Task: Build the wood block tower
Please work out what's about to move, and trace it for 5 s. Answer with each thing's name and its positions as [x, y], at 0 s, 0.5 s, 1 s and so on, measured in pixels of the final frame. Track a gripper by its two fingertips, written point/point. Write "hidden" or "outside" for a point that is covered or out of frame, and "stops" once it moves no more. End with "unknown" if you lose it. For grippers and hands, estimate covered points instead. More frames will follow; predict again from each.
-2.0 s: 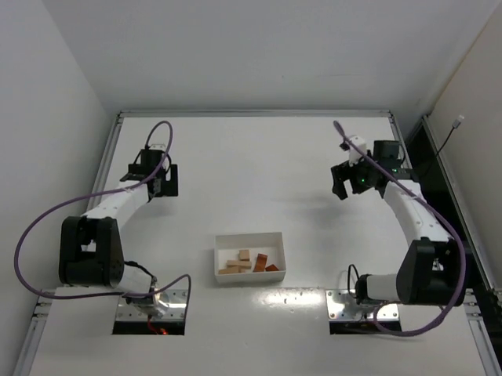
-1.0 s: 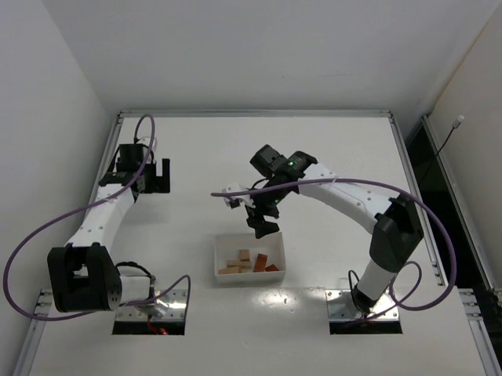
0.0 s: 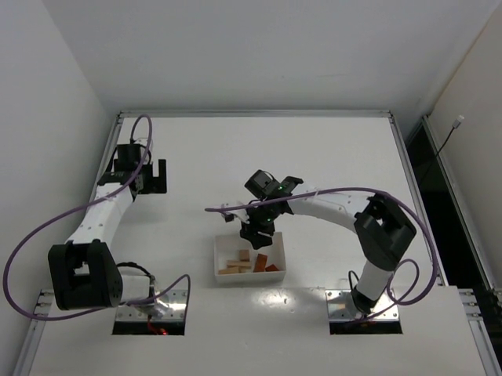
white plastic bin: [249, 258] [249, 220] [249, 183] [255, 154] [251, 167] [249, 161] [250, 151] [259, 152] [289, 119] [326, 149] [352, 136]
long light wood block: [229, 270] [231, 218] [232, 179] hidden hidden [228, 179] [222, 186] stops
long light wood block: [238, 264] [239, 218] [239, 183] hidden hidden [235, 182] [231, 198] stops
light wood square block: [244, 255] [246, 217] [247, 187] hidden hidden hidden [216, 212] stops
small light wood cube: [245, 269] hidden hidden hidden hidden hidden [233, 167] [230, 182] stops
red-brown arch block: [260, 262] [259, 223] [260, 188] [274, 170] [267, 179] [260, 175] hidden hidden [237, 183] stops
red-brown triangle block: [272, 269] [269, 231] [267, 202] hidden hidden hidden [246, 199] stops
robot's left gripper: [135, 187]/[163, 187] [135, 189]/[163, 188] [129, 182]/[157, 178] [122, 187]/[150, 182] [125, 187]/[152, 182] [129, 188]/[156, 182] [132, 185]/[158, 179] [133, 184]/[159, 178] [132, 182]/[160, 178] [142, 179]/[168, 177] [150, 175]/[174, 174]
robot's right gripper: [254, 248]/[253, 235] [256, 223]/[256, 223] [265, 155]/[265, 155] [261, 147]/[261, 147] [251, 157]/[251, 157] [247, 155]/[247, 155] [247, 143]/[247, 143] [257, 145]/[257, 145] [293, 110]/[293, 110] [346, 146]/[346, 146] [369, 136]/[369, 136]

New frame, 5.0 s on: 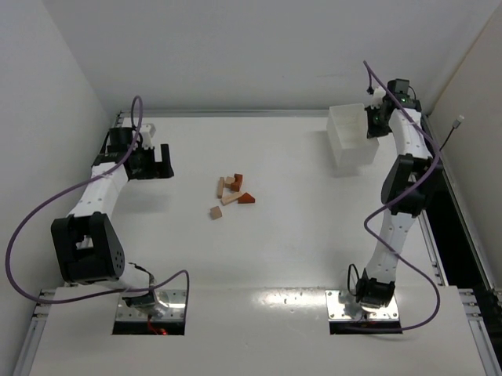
white plastic bin: [352, 136] [362, 142] [358, 146] stops
robot's left gripper: [150, 175]/[174, 174] [150, 175]/[174, 174] [150, 175]/[174, 174] [152, 186]/[176, 185] [168, 185]/[189, 187] [194, 185]/[209, 189] [214, 184]/[227, 189] [216, 184]/[224, 187] [219, 186]/[222, 187] [222, 184]/[226, 185] [223, 189]/[225, 190]
robot's right gripper: [369, 136]/[369, 136] [376, 143]/[377, 143] [360, 144]/[383, 141] [334, 139]/[359, 128] [286, 169]/[299, 157] [297, 171]/[313, 160] [302, 171]/[318, 160] [305, 170]/[321, 159] stops

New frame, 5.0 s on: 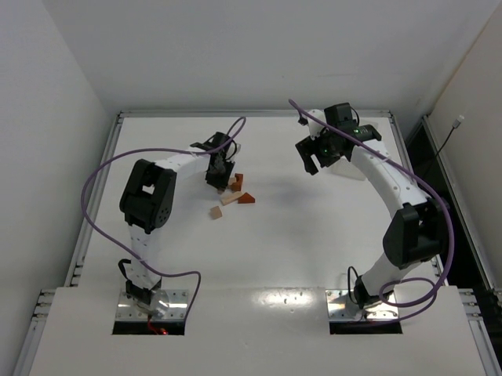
long light wood block: [222, 185] [232, 186] hidden [250, 215] hidden [246, 190] [254, 204] [251, 203] [248, 185] [258, 181] [260, 181]
long light wood block: [231, 198] [231, 198] [234, 212] [233, 214] [228, 211] stops
small light wood cube: [232, 182] [242, 183] [257, 194] hidden [258, 196] [258, 196] [267, 204] [272, 209] stops
red-brown arch block: [238, 183] [248, 185] [261, 192] [262, 192] [262, 192] [262, 192] [273, 199] [279, 203] stops
red-brown triangle block: [246, 199] [246, 199] [251, 203] [263, 215] [264, 215] stops
robot's left gripper: [223, 189]/[225, 190] [233, 191]/[235, 192] [242, 205]/[244, 206] [251, 220]/[252, 221] [237, 207]/[238, 208] [242, 194]/[244, 194] [252, 205]/[253, 206] [254, 213]/[256, 214] [252, 191]/[253, 191] [261, 188]/[262, 188] [256, 182]/[264, 183]
robot's right gripper: [306, 169]/[323, 158] [307, 169]/[323, 158] [310, 170]/[326, 159] [314, 174]/[330, 163] [316, 175]/[332, 165] [315, 176]/[332, 165] [315, 176]/[331, 165] stops

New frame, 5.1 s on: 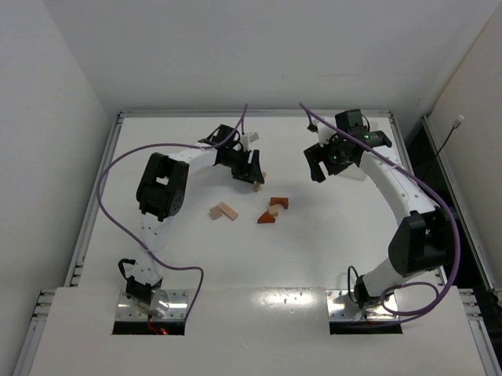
long light wood block: [260, 182] [260, 182] [265, 186] [270, 190] [271, 191] [271, 191] [271, 190] [272, 181] [267, 175] [260, 173] [257, 174]
robot's left gripper: [255, 182]/[263, 182] [251, 175]/[258, 176] [255, 177]/[262, 180] [270, 183]/[275, 189] [269, 183]/[274, 189] [269, 186]/[276, 192] [275, 191]/[276, 192] [275, 179]/[279, 181] [263, 174]/[267, 174] [254, 172]/[267, 172] [238, 179]/[254, 180]
robot's right gripper: [312, 177]/[328, 168] [312, 177]/[329, 168] [313, 177]/[329, 167] [313, 181]/[330, 172] [315, 180]/[331, 171] [326, 178]/[344, 170] stops

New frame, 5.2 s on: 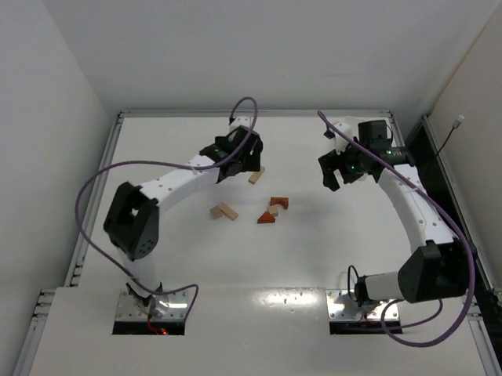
long light wood block: [227, 211] [227, 211] [227, 211] [227, 211] [227, 211] [228, 210] [229, 210] hidden [275, 179] [271, 181] [268, 179]
robot's left gripper: [231, 163]/[252, 163] [171, 141]/[193, 136] [148, 157]/[170, 150] [141, 160]/[163, 151] [142, 161]/[164, 153] [144, 165]/[165, 157] [146, 165]/[167, 156] [152, 163]/[173, 155] stops
robot's right gripper: [323, 183]/[341, 171] [280, 190]/[290, 174] [242, 208]/[248, 190] [227, 213]/[234, 196] [226, 224]/[233, 208] [230, 216]/[233, 209] [241, 215]/[243, 212] [275, 173]/[279, 171] [271, 182]/[274, 181] [273, 184]/[277, 184] [267, 182]/[270, 181]

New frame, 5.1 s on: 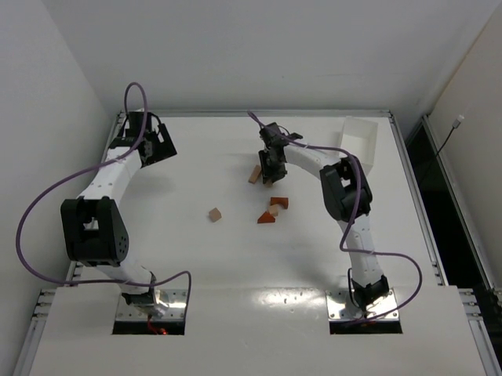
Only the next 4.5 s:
robot's right gripper: [265, 182]/[269, 182] [258, 180]/[262, 180] [254, 178]/[263, 177] [252, 177]/[265, 177] [245, 169]/[263, 169] [248, 172]/[269, 170] [240, 174]/[262, 172] [243, 178]/[265, 175] [248, 176]/[260, 175] [247, 176]/[262, 175]

